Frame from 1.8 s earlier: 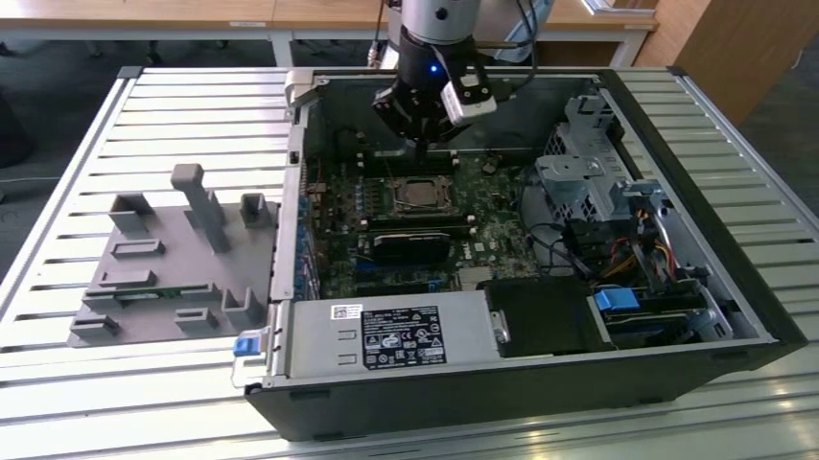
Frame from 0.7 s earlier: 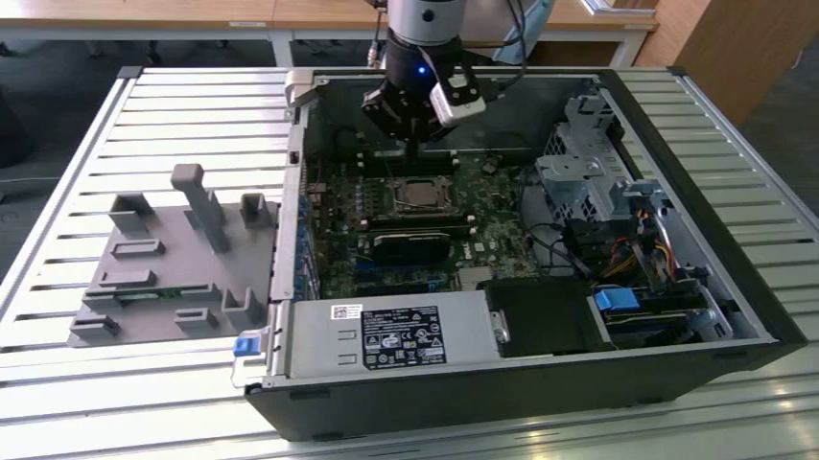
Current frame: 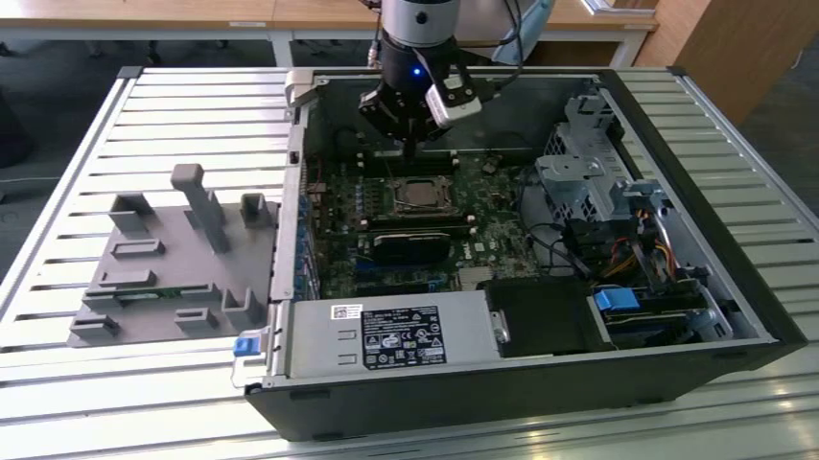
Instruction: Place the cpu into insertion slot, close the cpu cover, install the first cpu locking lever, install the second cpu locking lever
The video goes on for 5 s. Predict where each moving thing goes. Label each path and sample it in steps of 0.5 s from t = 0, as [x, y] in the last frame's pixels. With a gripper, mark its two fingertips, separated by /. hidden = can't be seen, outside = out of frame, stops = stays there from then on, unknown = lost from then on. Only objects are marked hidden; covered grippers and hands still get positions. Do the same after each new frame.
gripper: [408, 168]/[407, 168] [404, 169]/[404, 169] [399, 170]/[399, 170] [387, 171]/[387, 171] [380, 170]/[379, 170] [376, 170]/[375, 170] [374, 168]/[374, 168] [372, 166]/[372, 167] [372, 164]/[371, 164] [374, 163]/[374, 163] [383, 163]/[382, 163]

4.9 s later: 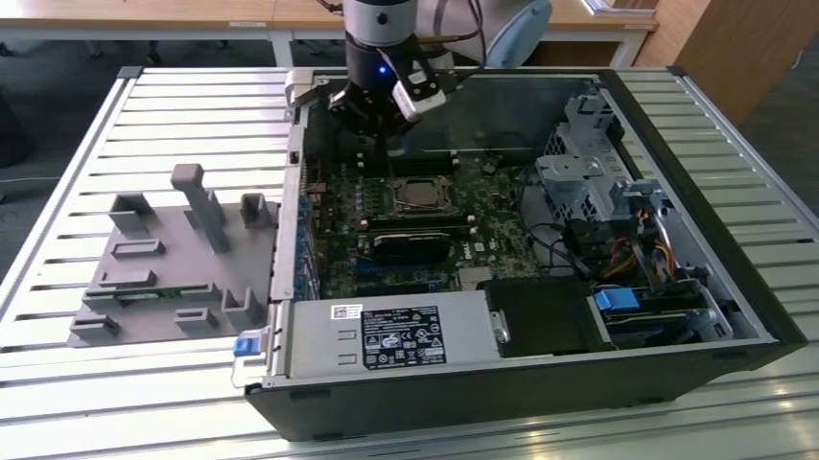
metal cpu locking lever: [392, 165] [402, 166] [409, 166] stops
gripper: [381, 163]/[380, 163] [391, 163]/[391, 163] [399, 163]/[398, 163] [399, 159]/[398, 159] [404, 160]/[403, 160] [405, 163]/[405, 163] [410, 164]/[409, 164] [414, 164]/[413, 164] [416, 165]/[416, 166] [419, 167]/[419, 167] [422, 169]/[422, 169]

